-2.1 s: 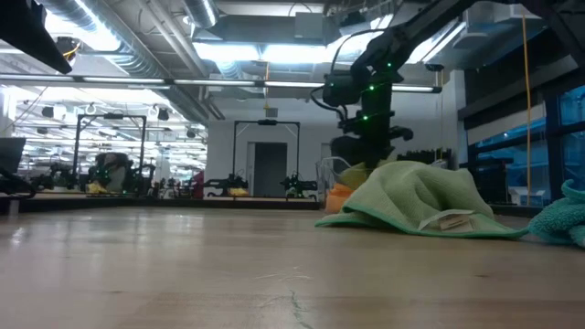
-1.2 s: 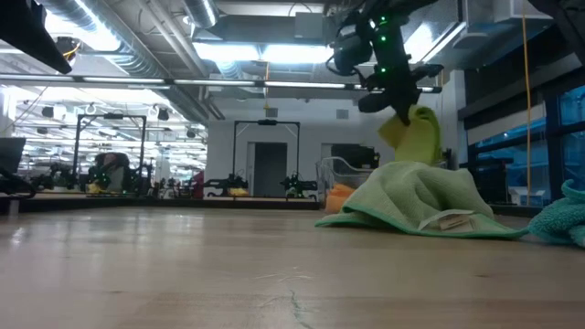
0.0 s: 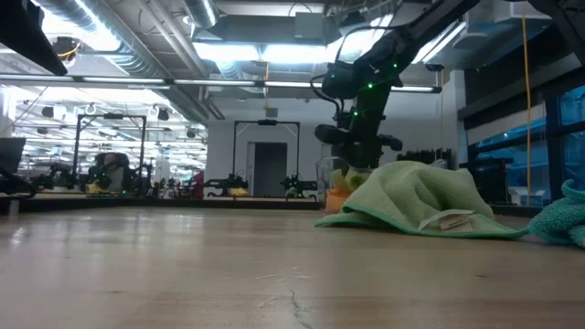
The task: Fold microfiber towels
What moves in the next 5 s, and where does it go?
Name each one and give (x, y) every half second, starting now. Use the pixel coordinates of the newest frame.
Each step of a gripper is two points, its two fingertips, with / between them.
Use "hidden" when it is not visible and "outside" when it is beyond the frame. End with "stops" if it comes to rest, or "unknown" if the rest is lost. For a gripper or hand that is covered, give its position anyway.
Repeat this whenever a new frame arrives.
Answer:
robot's left gripper: (63, 72)/(57, 68) (63, 72)/(57, 68) (72, 66)/(67, 60) (89, 50)/(86, 39) (91, 47)/(88, 35) (97, 42)/(95, 30) (104, 35)/(101, 23) stops
robot's right gripper: (344, 175)/(355, 176) (321, 148)/(335, 153) (365, 109)/(372, 114) (443, 120)/(435, 125) (427, 182)/(426, 186) (461, 177)/(445, 190) (436, 146)/(421, 167) (431, 139)/(412, 161) (508, 174)/(478, 187) (492, 237)/(469, 231) (491, 263)/(472, 250)

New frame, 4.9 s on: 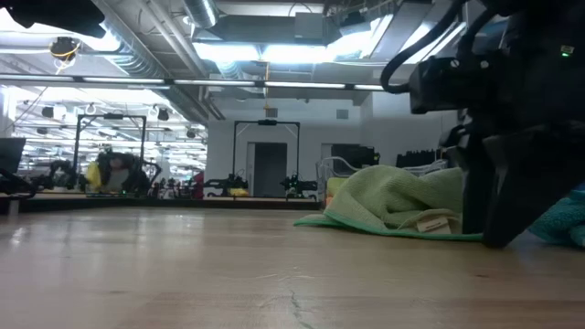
light green microfiber towel: (410, 205) (407, 205) (373, 170) (356, 145) (297, 131) (257, 116) (294, 123) stops
robot's left gripper: (104, 33)/(101, 19) (107, 28)/(106, 15) (118, 28)/(118, 17) (164, 31)/(170, 26) (205, 56)/(206, 53) (204, 76)/(203, 74) (195, 40)/(190, 25) (200, 60)/(193, 44) (196, 88)/(192, 75) (235, 92)/(243, 84) (234, 93)/(245, 91)
robot's right gripper: (493, 263)/(472, 250) (461, 245)/(460, 244) (335, 82)/(335, 82) outside outside outside outside outside outside outside outside

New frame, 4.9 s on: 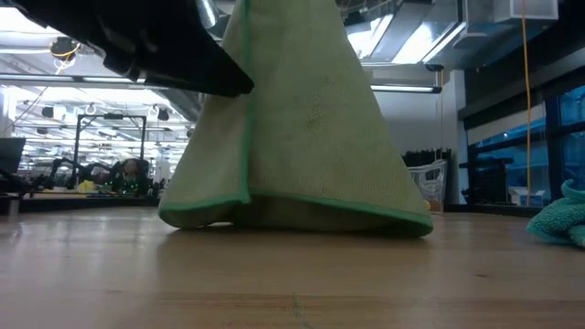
light green microfiber towel: (294, 125) (294, 125) (294, 125) (293, 125) (293, 125) (288, 125) (278, 124) (278, 124) (272, 123) (271, 122) (281, 124)
robot's left gripper: (237, 89)/(248, 86) (229, 108)/(240, 104) (226, 121)/(238, 116) (239, 12)/outside (289, 79)/(294, 75) (224, 159)/(224, 159) (171, 133)/(171, 133) (172, 144)/(179, 151) (161, 99)/(168, 107) (169, 68)/(176, 75) (184, 46)/(192, 46)

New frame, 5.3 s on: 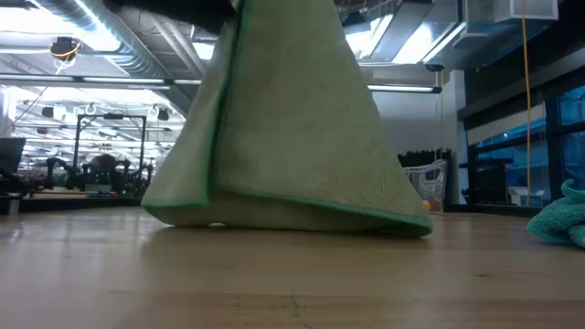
light green microfiber towel: (287, 124) (287, 124) (287, 124) (280, 124) (264, 121) (256, 120) (253, 117) (251, 114) (249, 111) (232, 108) (222, 104)
robot's left gripper: (217, 23)/(227, 12) (226, 12)/(239, 5) outside (229, 22)/(239, 18) (194, 87)/(202, 87) (153, 122)/(158, 124) (110, 146)/(111, 151) (98, 146)/(98, 151) (96, 134)/(96, 134) (117, 35)/(117, 35) outside

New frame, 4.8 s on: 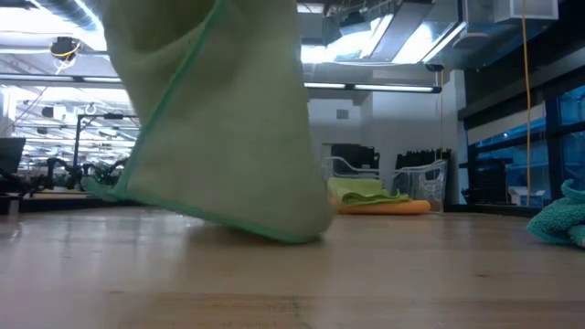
light green microfiber towel: (219, 107) (225, 100) (244, 76) (204, 54) (163, 32) (238, 64) (226, 71) (232, 77) (239, 88) (245, 102) (235, 102)
robot's left gripper: outside outside outside outside outside outside outside (125, 2)/(125, 2) (119, 2)/(119, 2) (105, 39)/(105, 39) (82, 7)/(82, 7)

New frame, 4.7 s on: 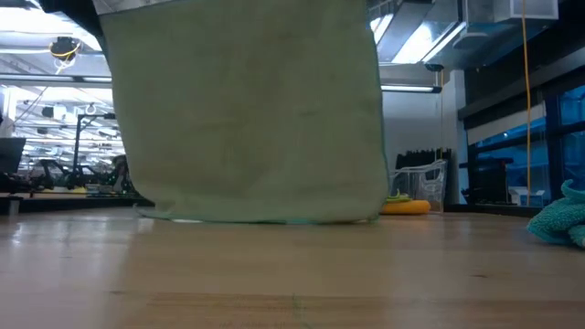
light green microfiber towel: (247, 107) (227, 99) (231, 106) (251, 123) (271, 140) (283, 165) (286, 196) (265, 206) (250, 213) (249, 217) (252, 224)
robot's left gripper: (99, 36)/(99, 36) outside outside outside outside outside outside outside outside outside (6, 150)/(2, 152)
robot's right gripper: outside outside outside outside outside outside (386, 27)/(386, 31) (377, 121)/(377, 122) (382, 149)/(383, 150) (377, 155)/(378, 155) (389, 160)/(393, 160)

